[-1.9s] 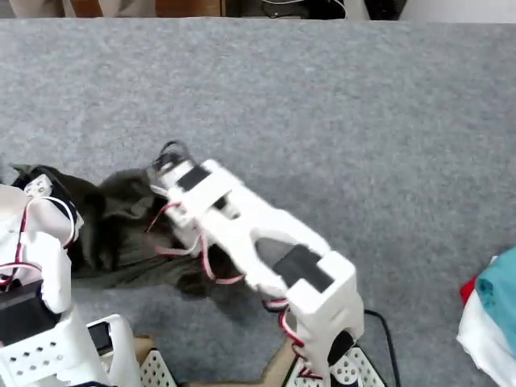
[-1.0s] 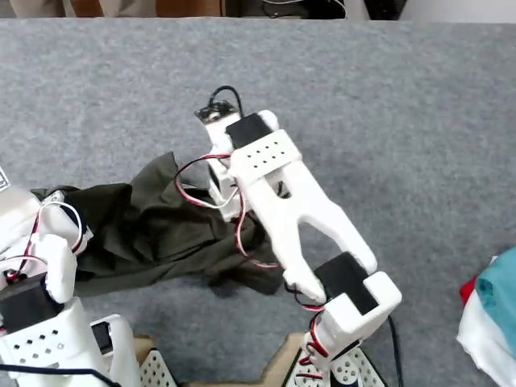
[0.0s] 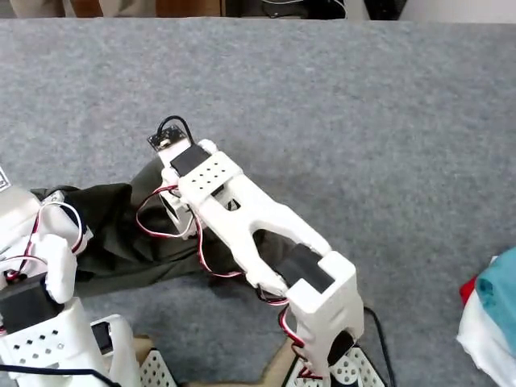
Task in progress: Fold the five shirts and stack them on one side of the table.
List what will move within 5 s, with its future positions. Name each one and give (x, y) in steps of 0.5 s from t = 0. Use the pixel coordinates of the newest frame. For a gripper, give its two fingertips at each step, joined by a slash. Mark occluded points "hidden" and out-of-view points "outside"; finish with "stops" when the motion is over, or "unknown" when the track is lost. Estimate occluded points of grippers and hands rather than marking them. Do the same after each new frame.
dark olive printed T-shirt: (153, 231) (153, 231) (153, 231) (153, 231) (153, 231) (153, 231) (157, 228) (162, 225) (170, 216) (177, 207) (178, 210)
right gripper: (192, 245)/(214, 230) (189, 248)/(210, 231) (191, 248)/(206, 228) (202, 248)/(216, 231) (203, 247)/(214, 235) (204, 245)/(211, 238) (213, 231)/(219, 225) (223, 214)/(230, 208) (236, 188)/(242, 183) (248, 177)/(255, 172) (256, 195)/(262, 190)

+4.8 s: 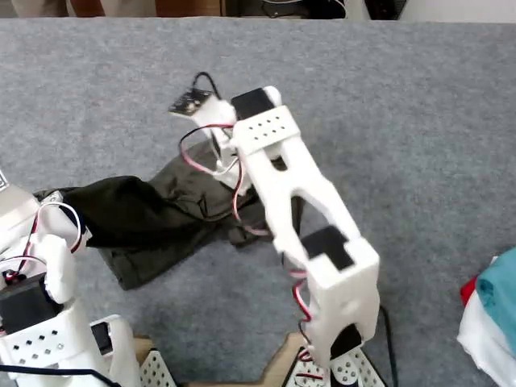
dark olive printed T-shirt: (177, 210) (178, 210) (179, 210) (180, 209) (190, 189) (244, 179) (269, 200) (263, 193) (238, 181) (236, 191) (237, 181)
left gripper: (47, 196)/(56, 194) (48, 198)/(58, 196) (49, 200)/(59, 199) (50, 202)/(60, 200) (36, 164)/(44, 162) (16, 131)/(27, 131) (5, 146)/(9, 145) (21, 133)/(26, 132) (65, 109)/(75, 109) (98, 116)/(107, 115) (121, 103)/(129, 101)
right gripper: (254, 196)/(260, 190) (258, 194)/(264, 189) (262, 193)/(268, 187) (263, 178)/(270, 173) (313, 84)/(324, 80) (450, 98)/(463, 97) (495, 65)/(499, 65) (491, 41)/(498, 41) (402, 55)/(415, 53) (334, 90)/(343, 86) (344, 70)/(353, 66)

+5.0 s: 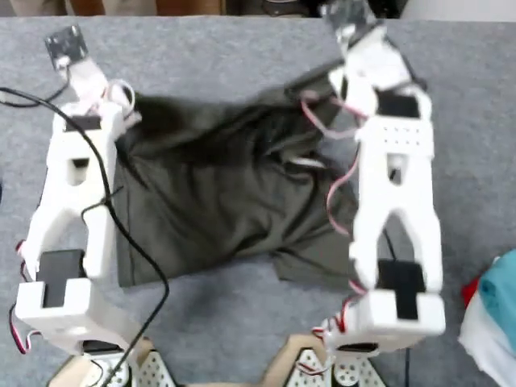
dark olive printed T-shirt: (237, 181) (235, 169) (234, 164) (237, 182) (241, 192) (244, 199) (246, 206) stops
left gripper: (121, 103)/(129, 101) (119, 92)/(127, 90) (119, 91)/(127, 89) (121, 131)/(129, 128) (120, 169)/(128, 167) (120, 201)/(128, 199) (119, 234)/(127, 231) (115, 243)/(133, 240) (123, 232)/(144, 230) (133, 217)/(158, 217) (134, 203)/(158, 202)
right gripper: (344, 70)/(353, 66) (324, 41)/(333, 37) (310, 31)/(319, 27) (327, 81)/(336, 77) (342, 123)/(350, 119) (346, 192)/(354, 188) (359, 242)/(366, 237) (363, 259)/(377, 247) (346, 236)/(365, 222) (326, 204)/(347, 190) (329, 182)/(352, 170)

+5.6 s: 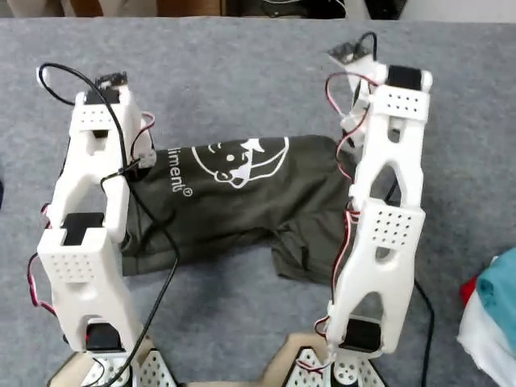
left gripper: (127, 185)/(148, 184) (147, 218)/(166, 220) (153, 237)/(169, 241) (165, 244)/(182, 248) (145, 245)/(164, 249) (97, 244)/(119, 245) (87, 245)/(110, 245) stops
right gripper: (351, 164)/(374, 154) (332, 163)/(355, 152) (331, 160)/(352, 149) (342, 153)/(363, 142) (341, 192)/(356, 176) (334, 263)/(339, 240) (327, 284)/(329, 259) (326, 289)/(327, 271) (325, 271)/(326, 263) (323, 233)/(325, 225) (322, 196)/(323, 188)

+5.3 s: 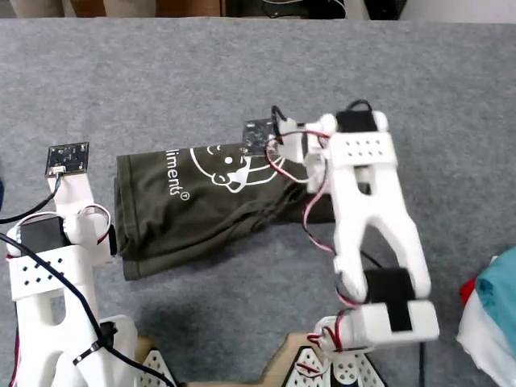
dark olive printed T-shirt: (235, 198) (235, 198) (235, 200) (235, 200) (235, 200) (233, 203) (218, 205) (219, 204) (250, 199) (263, 197) (265, 197)
left gripper: (89, 248)/(111, 248) (89, 249)/(111, 249) (89, 249)/(111, 249) (93, 241)/(126, 230) (103, 235)/(139, 219) (114, 238)/(132, 231) (98, 228)/(107, 225) (118, 206)/(127, 203) (207, 175)/(215, 176) (246, 162)/(255, 165) (252, 162)/(261, 165)
right gripper: (321, 174)/(322, 166) (316, 170)/(316, 156) (323, 172)/(325, 151) (345, 187)/(357, 166) (361, 202)/(379, 185) (363, 210)/(380, 194) (365, 188)/(382, 172) (378, 168)/(394, 152) (406, 164)/(420, 146) (420, 162)/(432, 144) (423, 162)/(435, 144)

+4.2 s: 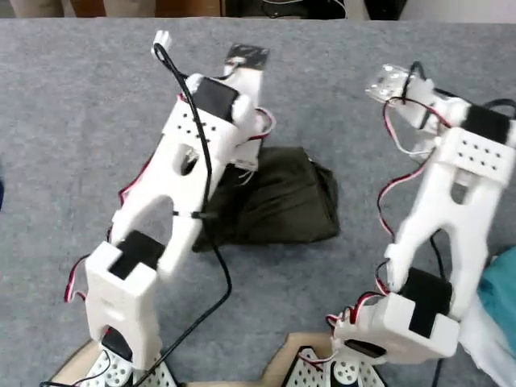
left gripper: (242, 162)/(251, 164) (248, 162)/(257, 165) (255, 162)/(263, 165) (264, 164)/(272, 167) (284, 172)/(292, 176) (294, 180)/(308, 186) (250, 160)/(276, 166) (158, 154)/(181, 156) (99, 223)/(118, 223) (82, 253)/(101, 254) (80, 260)/(97, 262)
right gripper: (418, 162)/(430, 144) (421, 162)/(433, 144) (425, 162)/(437, 144) (428, 161)/(440, 143) (429, 156)/(441, 138) (430, 154)/(442, 136) (406, 155)/(419, 138) (329, 163)/(348, 148) (245, 176)/(270, 165) (237, 175)/(262, 168) (239, 187)/(264, 180)

